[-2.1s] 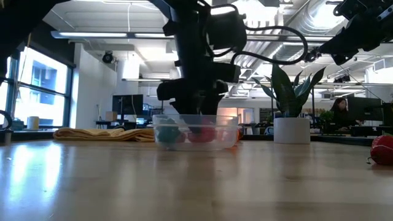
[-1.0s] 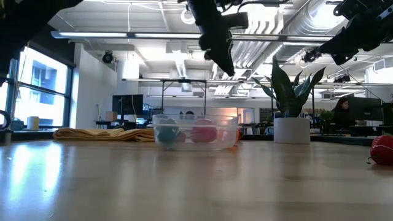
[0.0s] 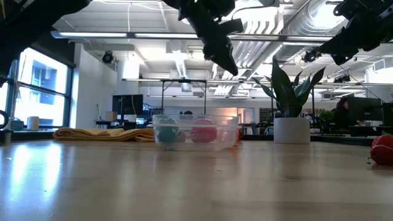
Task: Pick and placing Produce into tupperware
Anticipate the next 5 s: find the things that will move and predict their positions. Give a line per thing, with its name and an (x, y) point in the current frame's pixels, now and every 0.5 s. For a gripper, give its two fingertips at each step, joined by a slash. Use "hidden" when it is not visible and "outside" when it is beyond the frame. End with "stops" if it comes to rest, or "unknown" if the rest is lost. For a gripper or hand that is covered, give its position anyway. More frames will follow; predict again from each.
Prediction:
clear plastic container: (195, 132) (195, 132) (195, 132) (195, 132) (195, 132) (195, 132) (192, 132) (189, 132) (187, 132) stops
teal toy fruit: (168, 131) (168, 131) (168, 131) (168, 131) (168, 131) (168, 131) (165, 131) (161, 131) stops
small reddish toy fruit: (179, 137) (179, 137) (179, 137) (179, 137) (179, 137) (179, 137) (177, 137) (173, 137) (171, 137) stops
robot's left gripper: (237, 72)/(236, 74) (231, 86)/(229, 82) (235, 97)/(237, 97) (230, 112)/(237, 111) (228, 121)/(234, 122) (230, 121)/(236, 122) (230, 126)/(235, 129) (225, 128)/(231, 130) (224, 128)/(228, 131) (224, 128)/(227, 131) (228, 127)/(232, 130)

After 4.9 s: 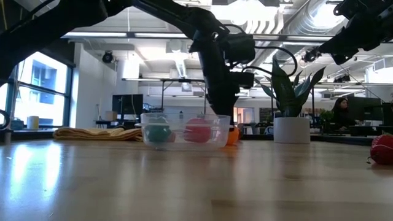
robot's left gripper: (227, 127)/(230, 131) (229, 126)/(241, 126) (231, 124)/(252, 122) (229, 124)/(258, 120) (215, 125)/(248, 120) (207, 127)/(239, 126) (211, 136)/(243, 135) (212, 138)/(245, 137) (213, 138)/(245, 137) (215, 136)/(245, 136) (216, 136)/(242, 136)

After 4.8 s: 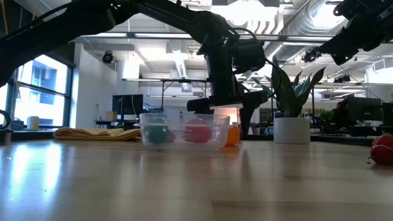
toy orange: (229, 136) (228, 136) (228, 136) (230, 136) (230, 136) (230, 136) (230, 136) (230, 136) (217, 99) (203, 63) (186, 76)
robot's left gripper: (215, 136)/(244, 136) (217, 140)/(239, 140) (218, 139)/(238, 140) (220, 139)/(240, 139) (219, 138)/(243, 139) (221, 138)/(239, 139) (221, 138)/(239, 139) (222, 137)/(240, 138) (215, 107)/(232, 108) (194, 64)/(210, 67) (175, 81)/(190, 86)

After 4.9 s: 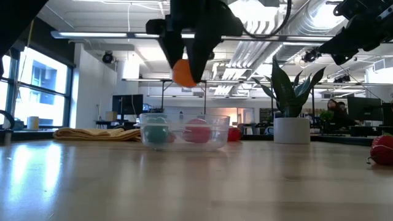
toy orange: (186, 73) (186, 88) (186, 100) (186, 110) (185, 120) (184, 128) stops
robot's left gripper: (179, 76)/(194, 81) (181, 86)/(196, 91) (180, 106)/(195, 112) (179, 120)/(194, 127) (178, 123)/(194, 130) (176, 121)/(194, 129) (180, 94)/(195, 100) (184, 54)/(187, 56) (177, 34)/(177, 37) (170, 33)/(170, 34) (123, 25)/(118, 23)

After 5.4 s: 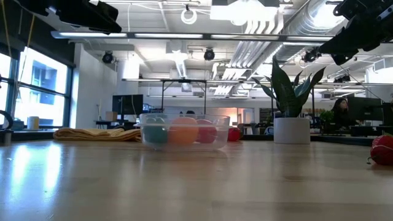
robot's right gripper: (320, 52)/(319, 52) (319, 52)/(319, 52) (319, 52)/(319, 52) (306, 25)/(306, 25) outside outside (224, 50)/(224, 50) (229, 96)/(229, 96) (229, 121)/(230, 121) (228, 120)/(234, 120) (226, 120)/(234, 121)

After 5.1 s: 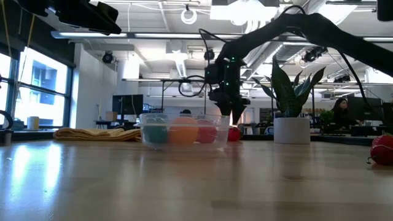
red toy pepper: (233, 134) (234, 134) (234, 134) (234, 131) (232, 117) (230, 104) (216, 93) (202, 82) (190, 80) (181, 91) (171, 105)
robot's right gripper: (226, 122)/(234, 122) (228, 133)/(237, 132) (230, 135)/(238, 135) (230, 135)/(237, 135) (231, 135)/(238, 135) (226, 106)/(232, 108) (211, 39)/(214, 47) (200, 37)/(199, 46) (188, 84)/(186, 89) (177, 89)/(175, 95) (168, 105)/(166, 109)

